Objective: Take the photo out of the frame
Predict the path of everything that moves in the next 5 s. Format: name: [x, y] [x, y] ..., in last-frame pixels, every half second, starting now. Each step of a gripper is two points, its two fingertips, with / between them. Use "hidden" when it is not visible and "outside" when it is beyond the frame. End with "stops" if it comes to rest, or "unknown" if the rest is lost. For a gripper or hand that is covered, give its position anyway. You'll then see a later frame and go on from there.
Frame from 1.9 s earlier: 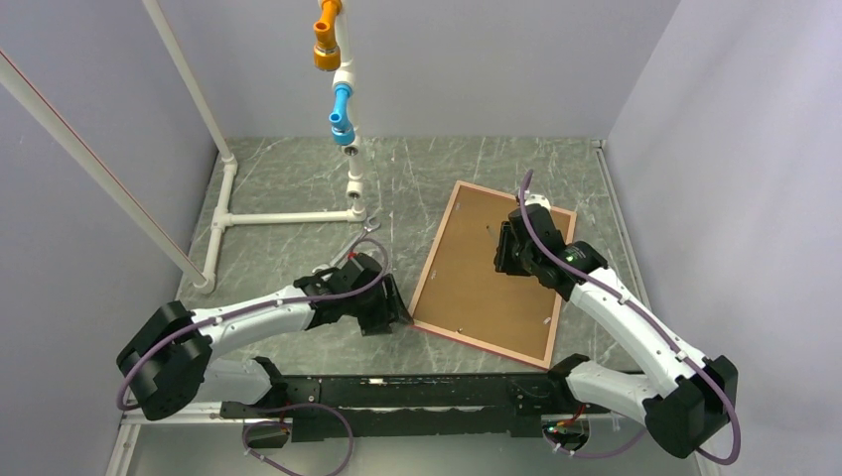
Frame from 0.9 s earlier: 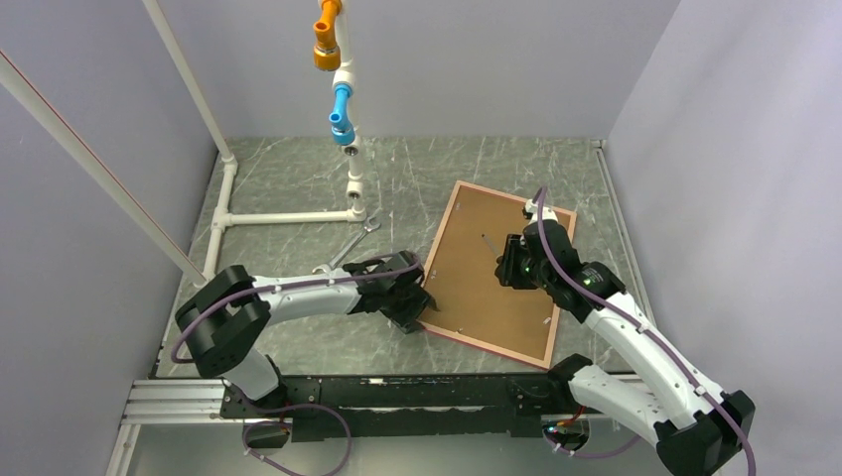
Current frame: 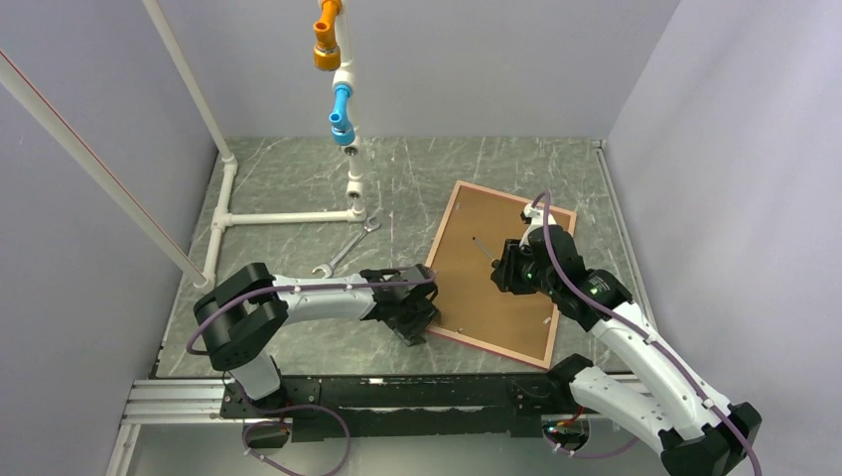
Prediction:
wooden picture frame: [497, 270] [497, 270] [487, 261] [491, 256] [507, 259] [512, 261] stops
yellow and black screwdriver: [496, 263] [495, 263] [492, 266] [479, 281] [465, 296] [460, 293] [457, 291] [457, 291] [477, 269] [493, 259] [492, 268]
robot's left gripper: [424, 340]/[438, 325] [428, 334]/[436, 326] [414, 307]/[420, 302] [392, 271]/[397, 270] [416, 257]/[421, 257] [420, 255]/[425, 255] [420, 255]/[425, 255] [420, 255]/[425, 255] [420, 254]/[425, 254] [418, 241]/[423, 242] [406, 284]/[430, 281]
robot's right gripper: [494, 275]/[505, 275] [493, 276]/[504, 275] [492, 277]/[503, 276] [474, 294]/[485, 292] [465, 309]/[475, 306] [459, 304]/[469, 302] [454, 302]/[465, 300] [454, 304]/[465, 302] [468, 276]/[479, 275] [491, 273]/[503, 273] [490, 278]/[502, 278]

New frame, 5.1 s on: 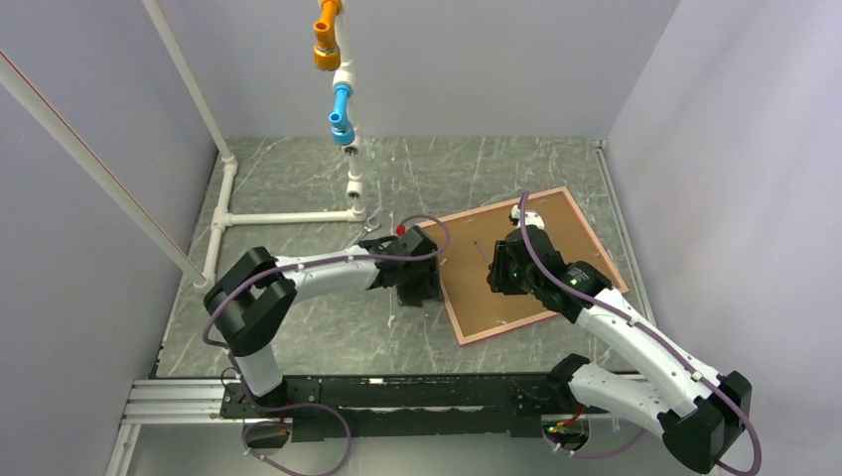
wooden picture frame: [518, 260] [518, 260] [518, 260] [511, 255] [502, 249] [500, 247] [500, 247] [500, 247] [501, 247] [506, 243] [503, 250]
yellow and black screwdriver: [492, 268] [493, 270] [493, 270] [493, 270] [491, 272] [491, 273] [491, 274] [491, 274] [490, 275] [480, 282] [470, 289]
robot's left gripper: [422, 303]/[442, 299] [432, 318]/[452, 310] [447, 311]/[450, 310] [426, 276]/[426, 276] [404, 241]/[413, 244] [374, 264]/[395, 257] [391, 283]/[407, 264] [407, 290]/[418, 272] [416, 279]/[421, 273] [417, 261]/[422, 256] [411, 239]/[418, 237]
robot's right gripper: [490, 278]/[502, 278] [492, 279]/[503, 279] [492, 280]/[504, 280] [491, 281]/[502, 281] [489, 283]/[500, 283] [489, 284]/[500, 284] [489, 285]/[500, 285] [489, 285]/[500, 285] [489, 285]/[500, 285] [477, 295]/[488, 294] [468, 298]/[478, 297]

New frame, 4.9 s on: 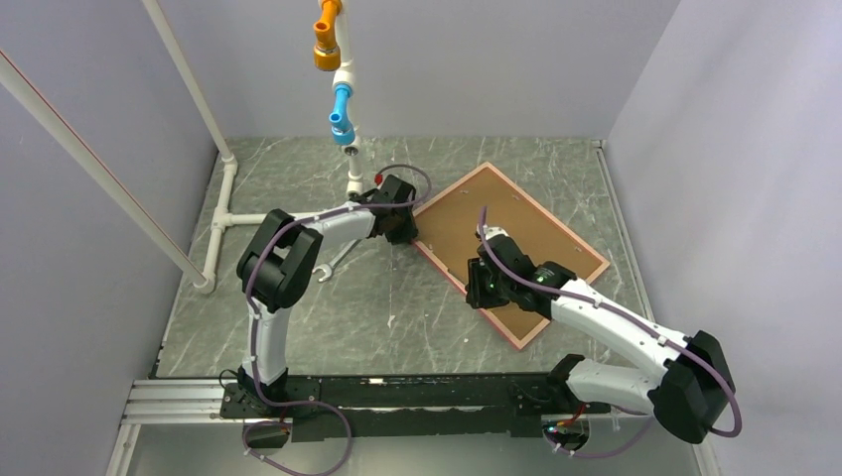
wooden picture frame: [504, 249] [500, 257] [499, 260] [499, 260] [499, 260] [499, 260] [499, 260] [499, 260] [500, 261] [492, 263] [492, 263]
yellow and black screwdriver: [471, 289] [460, 278] [451, 263] [447, 260] [444, 257] [443, 255] [460, 254] [491, 264] [494, 287] [485, 297] [484, 297]
robot's left gripper: [411, 241]/[418, 239] [410, 235]/[417, 234] [410, 235]/[417, 234] [410, 235]/[417, 234] [410, 235]/[417, 234] [410, 235]/[417, 234] [410, 235]/[417, 234] [410, 234]/[417, 234] [414, 224]/[425, 225] [406, 270]/[438, 269] [414, 295]/[443, 281]
robot's right gripper: [469, 299]/[479, 297] [457, 289]/[468, 287] [446, 267]/[457, 265] [441, 267]/[452, 265] [435, 271]/[446, 269] [440, 274]/[451, 271] [452, 272]/[463, 268] [493, 278]/[505, 277] [490, 298]/[501, 297] [484, 308]/[495, 307] [483, 308]/[495, 307]

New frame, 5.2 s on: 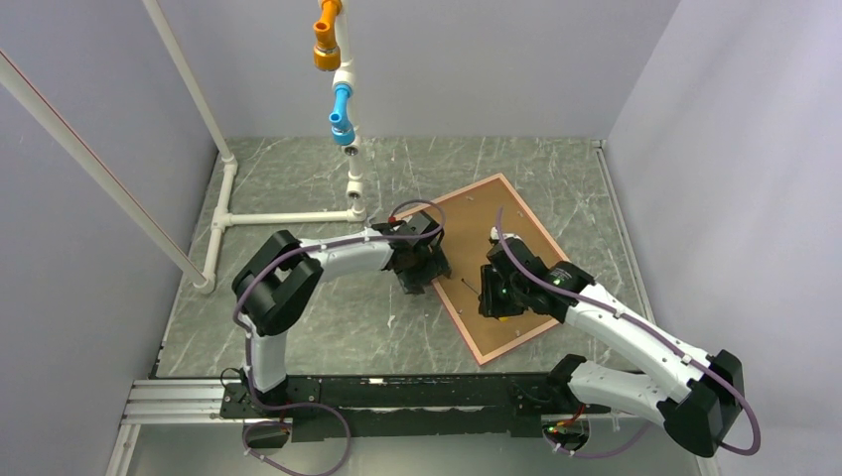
yellow and black screwdriver: [483, 297] [479, 305] [472, 308] [462, 304] [464, 310] [467, 315] [467, 313] [460, 317] [451, 323] [441, 315] [434, 299]
robot's left gripper: [424, 290]/[448, 278] [433, 270]/[433, 270] [431, 260]/[431, 260] [432, 259]/[432, 259] [432, 259]/[432, 259] [431, 259]/[433, 258] [416, 256]/[435, 257] [430, 293]/[442, 318] [426, 311]/[431, 342] [425, 334]/[425, 334] [424, 320]/[424, 320]
robot's right gripper: [482, 310]/[493, 309] [477, 318]/[489, 316] [468, 315]/[479, 313] [458, 316]/[469, 313] [462, 331]/[472, 327] [470, 335]/[480, 330] [475, 315]/[486, 312] [449, 330]/[457, 326] [440, 339]/[447, 335] [433, 327]/[441, 322] [433, 286]/[459, 284]

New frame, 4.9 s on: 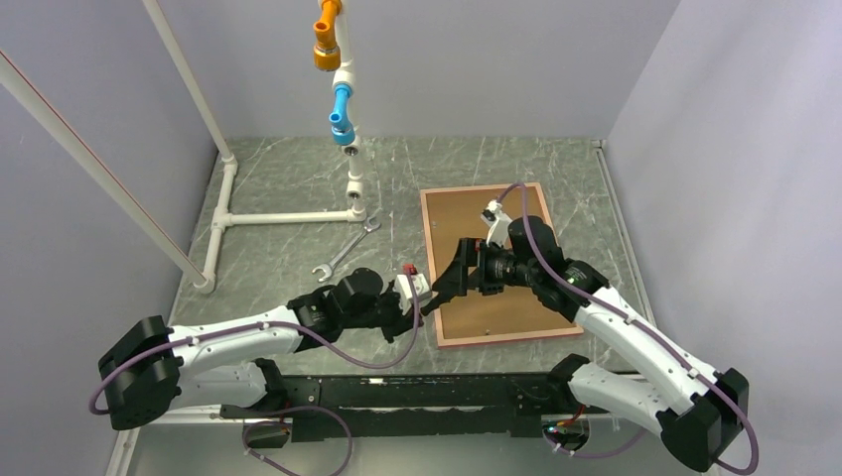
yellow and black screwdriver: [434, 300] [435, 296] [443, 287] [456, 270] [457, 259] [454, 251] [450, 252] [449, 251] [448, 251] [447, 257] [446, 266]
robot's left gripper: [423, 322]/[423, 322] [441, 313]/[441, 313] [444, 310]/[444, 310] [419, 288]/[429, 290] [423, 288]/[432, 287] [426, 283]/[435, 282] stops
robot's right gripper: [434, 286]/[460, 284] [430, 292]/[448, 294] [433, 287]/[440, 287] [450, 256]/[460, 256] [457, 250]/[467, 251] [447, 244]/[457, 244] [443, 245]/[452, 245] [441, 244]/[450, 244] [440, 242]/[449, 242] [436, 244]/[445, 243] [433, 256]/[442, 254]

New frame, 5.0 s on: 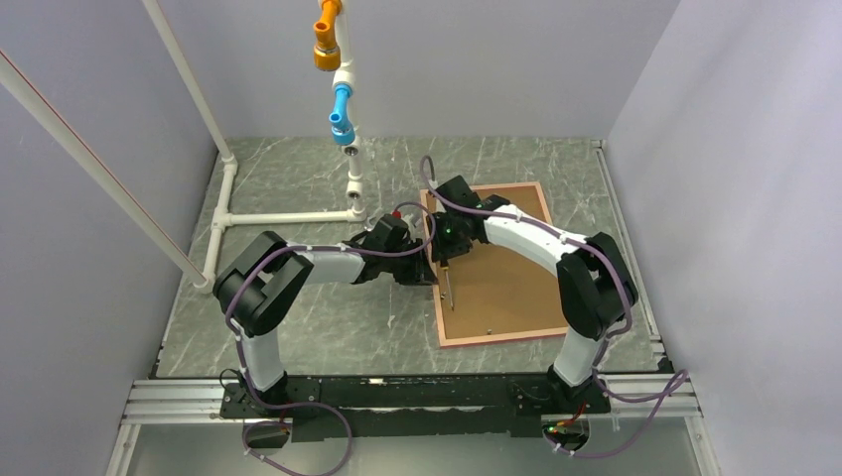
wooden picture frame: [495, 262] [495, 262] [495, 262] [497, 262] [497, 257] [496, 254] [496, 254] [497, 254] [502, 260] [510, 277] [510, 285]
yellow and black screwdriver: [446, 267] [456, 263] [469, 271] [486, 279] [487, 283] [487, 287] [484, 287] [484, 287] [478, 283] [457, 264] [441, 245]
robot's left gripper: [432, 283]/[436, 282] [425, 282]/[435, 281] [421, 306]/[442, 308] [436, 304]/[442, 306] [422, 274]/[422, 274] [401, 237]/[415, 246] [378, 262]/[398, 256] [397, 281]/[413, 266] [412, 273]/[412, 273] [417, 265]/[417, 265] [419, 265]/[419, 265]
robot's right gripper: [434, 259]/[444, 257] [444, 243]/[454, 241] [462, 267]/[472, 266] [481, 266]/[491, 266] [486, 273]/[497, 273] [481, 274]/[492, 274] [478, 274]/[488, 274] [480, 275]/[490, 275] [475, 277]/[485, 277] [447, 248]/[456, 248] [433, 230]/[442, 229]

